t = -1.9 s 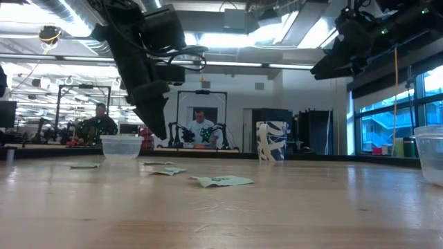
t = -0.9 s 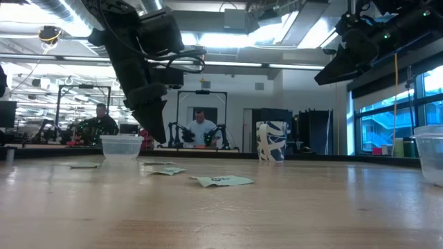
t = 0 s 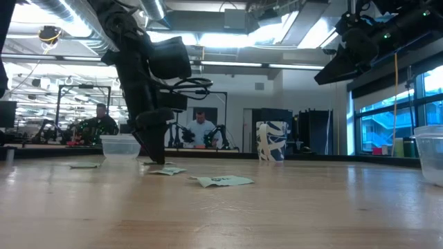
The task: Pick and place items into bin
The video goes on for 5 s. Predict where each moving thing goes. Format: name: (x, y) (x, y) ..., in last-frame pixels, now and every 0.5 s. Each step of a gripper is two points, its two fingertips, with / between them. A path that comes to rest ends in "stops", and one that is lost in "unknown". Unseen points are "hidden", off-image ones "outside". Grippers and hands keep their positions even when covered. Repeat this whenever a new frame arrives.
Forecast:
pale green packet: (157, 163) (154, 163) (149, 161) (146, 163) (145, 163) (145, 163) (145, 163) (145, 162) (145, 159) stops
robot's left gripper: (150, 165)/(154, 169) (151, 167)/(153, 169) (153, 163)/(154, 165) (157, 138)/(158, 139) (160, 136)/(156, 139) (157, 136)/(148, 141) (151, 149)/(136, 153) (147, 167)/(130, 170) (145, 168)/(135, 170) (148, 163)/(142, 164) (147, 159)/(145, 160)

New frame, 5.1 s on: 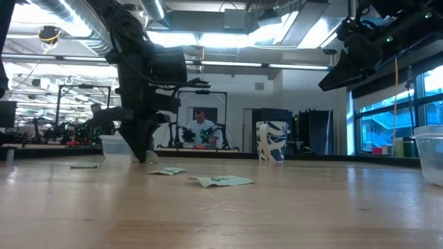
pale green packet: (144, 157) (140, 127) (134, 96) (128, 106) (126, 134) (122, 152) stops
robot's left gripper: (143, 160)/(142, 160) (136, 134)/(136, 134) (137, 86)/(137, 86) (127, 113)/(127, 113) (123, 135)/(124, 135) (118, 137)/(118, 140) (139, 104)/(138, 105) (143, 94)/(128, 92) (114, 121)/(88, 120) (106, 149)/(78, 152) (102, 159)/(74, 162)

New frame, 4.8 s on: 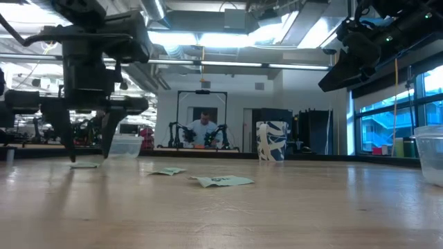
pale green packet: (84, 165) (81, 165) (77, 164) (74, 164) (89, 160) (106, 133) (124, 106) (124, 109) (120, 120) (116, 130) (118, 149)
robot's left gripper: (104, 157)/(76, 160) (93, 171)/(63, 172) (90, 171)/(67, 172) (83, 170)/(70, 171) (93, 161)/(85, 162) (93, 135)/(90, 134) (132, 100)/(130, 101) (127, 121)/(126, 121) (125, 134)/(125, 135) (123, 127)/(123, 129) (159, 83)/(153, 79)

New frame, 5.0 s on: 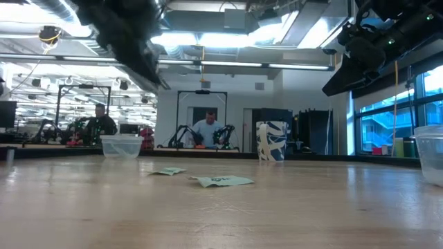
pale green packet: (167, 171) (167, 171) (167, 171) (167, 171) (165, 171) (154, 171) (142, 170) (131, 170) (127, 159) (123, 146) (124, 123)
robot's left gripper: (159, 83)/(153, 79) (180, 101)/(162, 104) (189, 127)/(166, 137) (193, 138)/(172, 145) (182, 167)/(162, 171) (152, 181)/(136, 182) (130, 183)/(114, 183) (133, 180)/(117, 180) (123, 179)/(118, 179) (127, 140)/(125, 140) (136, 101)/(136, 101)

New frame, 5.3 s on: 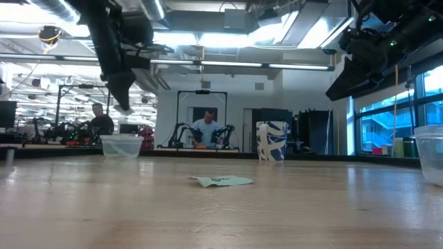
pale green packet: (124, 109) (123, 136) (123, 148) stops
robot's left gripper: (126, 108)/(126, 109) (129, 124)/(129, 125) (123, 136)/(124, 137) (137, 109)/(139, 108) (152, 56)/(138, 48) (67, 67)/(27, 57) outside outside outside outside outside

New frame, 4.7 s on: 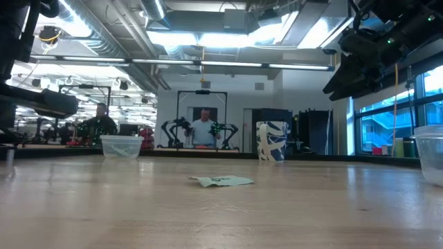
pale green packet: hidden hidden (94, 85) (118, 98) (121, 124) (122, 142) (122, 146) stops
robot's left gripper: outside outside (105, 80)/(105, 80) (121, 98)/(121, 98) (120, 122)/(120, 123) (117, 138)/(118, 138) (121, 123)/(124, 125) (178, 78)/(177, 74) (198, 77)/(184, 79) (197, 130)/(177, 138) (200, 152)/(177, 164)

